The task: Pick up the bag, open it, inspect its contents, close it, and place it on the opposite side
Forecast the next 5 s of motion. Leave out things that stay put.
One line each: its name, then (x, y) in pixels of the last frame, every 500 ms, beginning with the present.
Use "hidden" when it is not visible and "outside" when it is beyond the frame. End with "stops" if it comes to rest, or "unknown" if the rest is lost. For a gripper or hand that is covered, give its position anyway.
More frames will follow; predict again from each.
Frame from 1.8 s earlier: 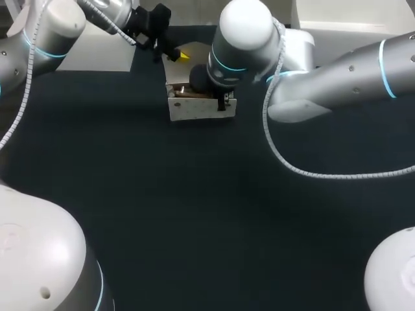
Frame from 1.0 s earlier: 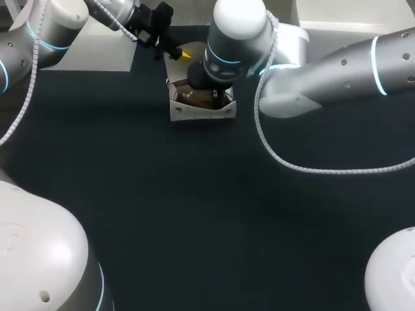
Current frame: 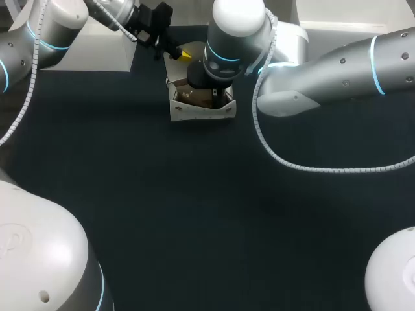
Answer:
white handbag: (200, 91) (201, 91) (201, 92) (201, 94) (200, 96) (200, 97) (200, 98) (199, 101) (198, 103) stops
robot's left gripper: (186, 54) (186, 54) (186, 56) (186, 57) (186, 65) (187, 68) (190, 70) (190, 76) (189, 79) stops
robot's right gripper: (214, 90) (215, 88) (216, 73) (216, 77) (217, 92) (216, 99) (215, 101) (217, 112) stops

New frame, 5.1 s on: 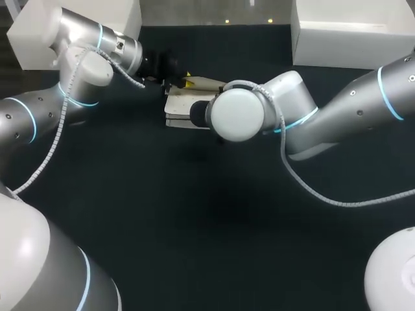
robot's left gripper: (190, 81) (190, 89) (188, 85) (188, 85) (185, 97) (186, 94) (185, 97) (187, 96) (185, 96) (184, 90) (177, 83)

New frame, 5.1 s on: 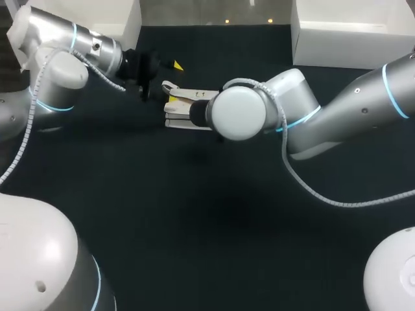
robot's left gripper: (176, 83) (165, 85) (162, 89) (161, 90) (163, 87) (166, 79) (162, 73) (159, 77) (157, 85) (156, 85) (159, 88)
robot's right gripper: (218, 112) (219, 106) (224, 93) (230, 84) (230, 83) (235, 76) (243, 70) (247, 73) (249, 79) (249, 85) (244, 88)

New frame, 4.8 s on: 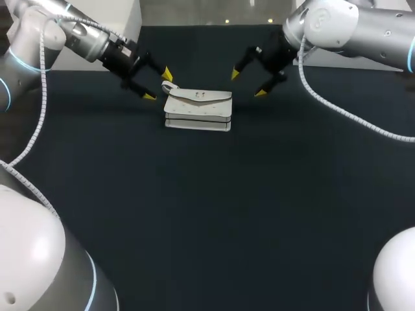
robot's left gripper: (160, 86) (161, 88) (166, 91) (169, 93) (171, 97) (171, 98) (172, 99) (171, 95) (167, 97) (166, 102) (166, 105)
robot's right gripper: (247, 85) (240, 92) (232, 95) (229, 98) (227, 99) (228, 100) (228, 101) (228, 100) (240, 96) (251, 93) (259, 90)

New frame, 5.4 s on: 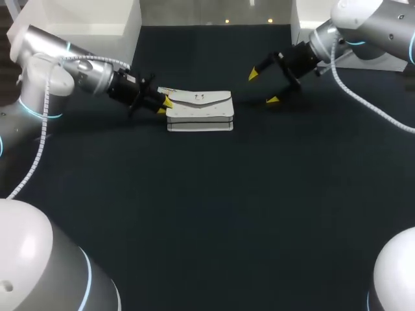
white handbag: (200, 111) (187, 110) (172, 107) (164, 105) (148, 102) (125, 99) (109, 96) (93, 93) (79, 91) (73, 89) (70, 90)
robot's left gripper: (167, 107) (160, 105) (139, 100) (134, 97) (116, 92) (93, 90) (78, 87) (61, 86) (46, 83) (40, 80) (38, 86)
robot's right gripper: (262, 89) (272, 88) (281, 85) (281, 85) (301, 78) (317, 67) stops

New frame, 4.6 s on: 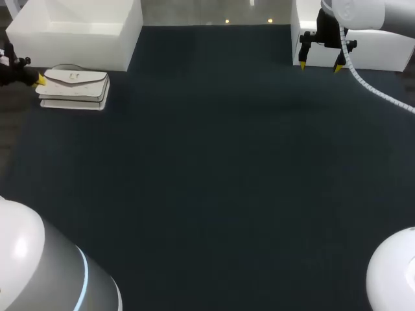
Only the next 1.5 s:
robot's left gripper: (41, 82) (36, 86) (33, 85) (26, 78)

